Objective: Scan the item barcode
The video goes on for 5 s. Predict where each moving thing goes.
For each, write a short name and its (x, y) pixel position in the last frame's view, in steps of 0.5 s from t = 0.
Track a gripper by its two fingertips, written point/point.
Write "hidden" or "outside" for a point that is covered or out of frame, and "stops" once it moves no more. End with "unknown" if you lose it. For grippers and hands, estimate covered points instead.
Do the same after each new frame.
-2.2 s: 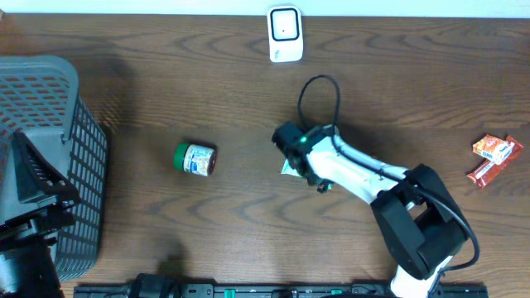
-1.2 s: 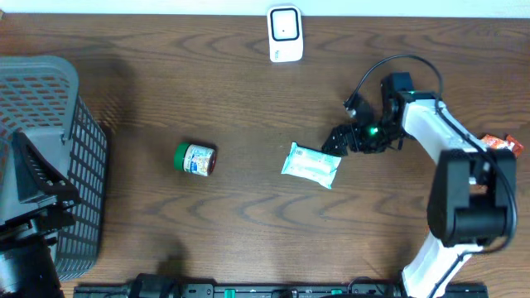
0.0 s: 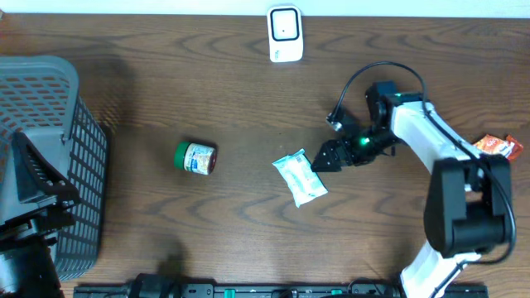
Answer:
light teal wipes packet: (300, 177) (300, 177) (295, 168) (300, 149) (305, 155) (301, 144) (323, 66) (341, 51) (344, 55) stops
robot's right gripper: (314, 168)/(337, 164) (306, 183)/(327, 186) (302, 191)/(302, 191) (314, 160)/(314, 160) (323, 167)/(323, 167) (322, 178)/(322, 178) (335, 76)/(335, 76) outside (325, 66)/(349, 58) (341, 58)/(373, 74) (331, 59)/(356, 82)

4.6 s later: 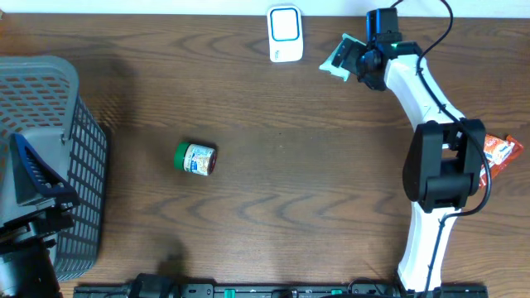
light teal wipes packet: (344, 56) (344, 56) (338, 62) (330, 68) (325, 72) (325, 72) hidden (324, 75) (318, 87) (307, 91) (301, 92)
robot's right gripper: (336, 56)/(366, 74) (332, 58)/(357, 81) (335, 56)/(347, 68) (335, 71)/(335, 71) (336, 74)/(350, 80) (294, 58)/(328, 65) (307, 72)/(339, 86) (325, 83)/(328, 84) (313, 103)/(315, 104) (309, 115)/(310, 118) (306, 100)/(306, 103)

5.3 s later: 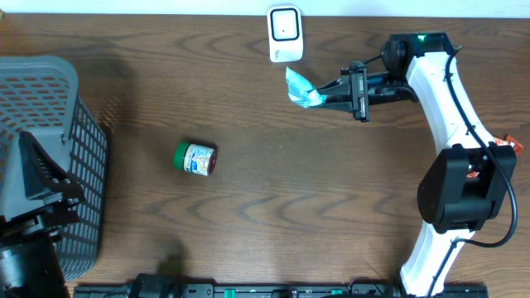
light teal wipes packet: (303, 89) (310, 87) (317, 84) (318, 64) (311, 33) (297, 35) (347, 58) (432, 84) hidden (484, 225) (484, 225)
robot's right gripper: (310, 96)/(311, 99) (318, 98)/(318, 101) (324, 104)/(325, 107) (305, 60)/(306, 62) (302, 43)/(304, 44) (281, 52)/(282, 53) (294, 68)/(296, 69) (492, 108)/(495, 110) (495, 155)/(517, 180) (453, 80)/(484, 115) (244, 114)/(284, 114)

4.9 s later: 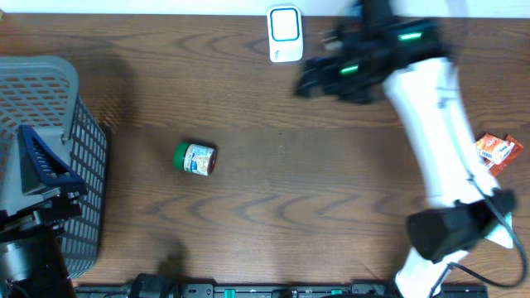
small jar with green lid: (195, 159) (195, 159) (195, 159) (195, 159) (195, 159) (194, 161) (194, 162) (199, 163) (201, 160) (208, 139) (254, 120)
robot's right gripper: (288, 94)/(328, 98) (197, 169)/(231, 153) (192, 177)/(205, 140) (185, 174)/(193, 137) (179, 166)/(185, 140) (172, 147)/(179, 124) (184, 165)/(197, 130) (183, 187)/(193, 154) (193, 173)/(201, 150) (194, 141)/(209, 121) (241, 117)/(261, 105)

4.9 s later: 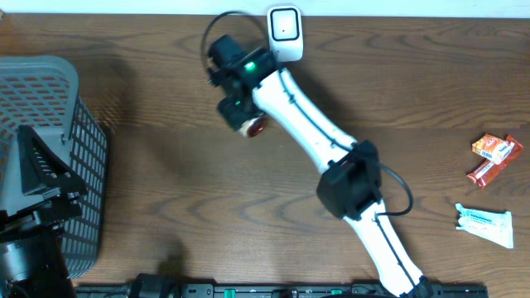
small jar with green lid: (248, 120) (295, 117) (286, 125) (278, 134) (267, 144) (255, 156) (260, 161) stops
robot's right gripper: (233, 122)/(252, 108) (277, 119)/(301, 117) (253, 155)/(275, 158) (253, 149)/(274, 155) (250, 136)/(268, 148) (243, 145)/(273, 151) (249, 150)/(278, 153) (254, 148)/(276, 154) (262, 114)/(304, 115) (266, 136)/(310, 135) (275, 125)/(300, 151)

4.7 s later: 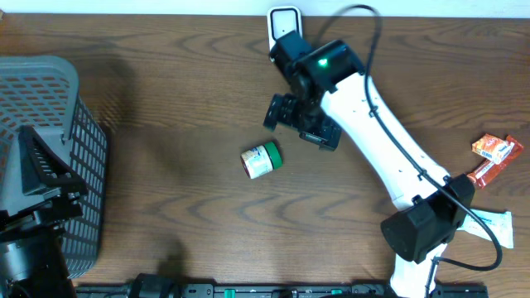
small jar with green lid: (262, 161) (262, 161) (262, 161) (265, 161) (267, 161) hidden hidden (294, 98) (294, 98) (293, 97) (292, 93)
robot's left gripper: outside/(31, 124) outside/(31, 125) outside/(31, 125) outside/(31, 125) outside/(31, 125) outside/(31, 125) outside/(31, 125) outside/(34, 124) outside/(42, 120) stops
robot's right gripper: (275, 129)/(316, 146) (262, 124)/(288, 153) (259, 142)/(282, 170) (266, 147)/(279, 165) (275, 137)/(291, 151) (275, 112)/(300, 124) (279, 93)/(315, 111) (280, 74)/(315, 87) (287, 71)/(318, 84) (288, 76)/(310, 85) (288, 71)/(307, 78)

